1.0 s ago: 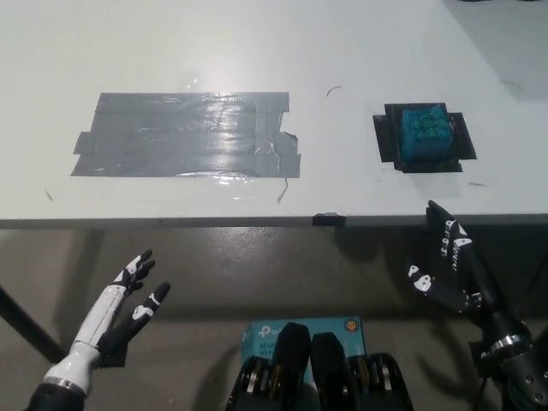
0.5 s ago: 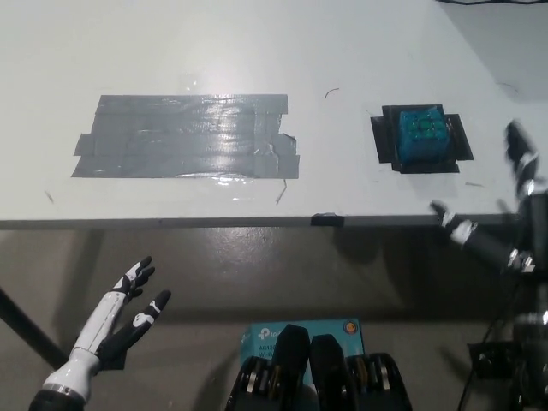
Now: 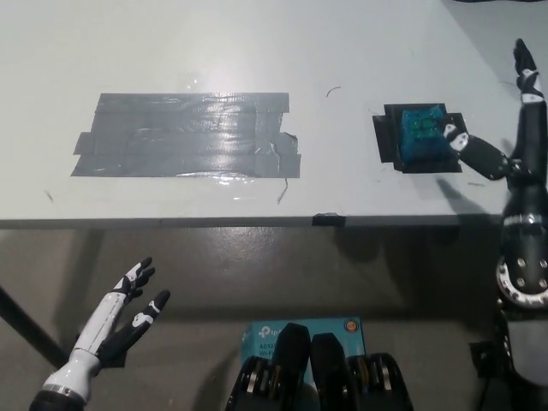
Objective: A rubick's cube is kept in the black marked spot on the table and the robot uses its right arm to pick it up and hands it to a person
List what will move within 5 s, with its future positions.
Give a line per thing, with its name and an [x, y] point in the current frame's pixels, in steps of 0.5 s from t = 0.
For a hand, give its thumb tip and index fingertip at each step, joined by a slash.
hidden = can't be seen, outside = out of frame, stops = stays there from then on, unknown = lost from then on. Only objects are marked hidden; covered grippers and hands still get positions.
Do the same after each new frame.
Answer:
blue wrapped Rubik's cube: [426, 134] [426, 134] [426, 134] [426, 134] [418, 133] [410, 132] [412, 85] [422, 28] [402, 28] [370, 30] [354, 48]
left robot hand: [167, 292]/[150, 259] [166, 289]/[151, 256] [161, 284]/[152, 254] [167, 285]/[152, 252] [169, 282]/[153, 248] [170, 278]/[153, 243] [170, 273]/[154, 239] [170, 270]/[155, 236] [173, 271]/[157, 236] [177, 274]/[158, 236] [182, 270]/[162, 231]
right robot hand: [442, 122]/[520, 39] [413, 131]/[473, 59] [396, 145]/[446, 85] [397, 139]/[446, 88] [395, 126]/[421, 97] [391, 119]/[404, 100] [396, 68]/[423, 37] [408, 4]/[437, 0] [384, 3]/[411, 0] [348, 8]/[372, 0] [332, 28]/[351, 10]
human hand: outside outside outside outside outside outside outside outside [300, 64]/[329, 125] [299, 56]/[332, 107] [305, 44]/[331, 97]

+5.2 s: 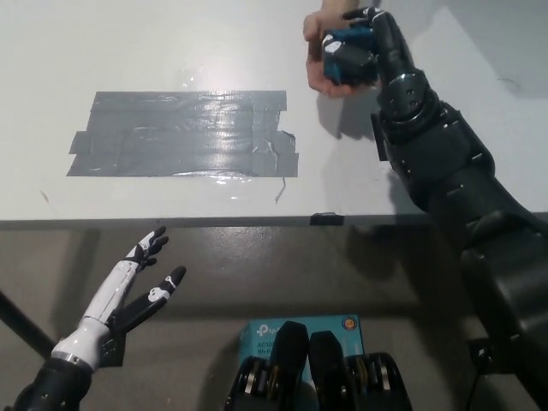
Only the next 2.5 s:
left robot hand: [183, 268]/[164, 228] [184, 271]/[166, 229] [181, 272]/[166, 230] [178, 287]/[163, 246] [174, 306]/[160, 266] [176, 304]/[160, 265]
right robot hand: [327, 38]/[344, 15] [308, 42]/[350, 5] [323, 27]/[383, 0] [372, 111]/[429, 69] [418, 239]/[463, 168] [424, 271]/[474, 198]

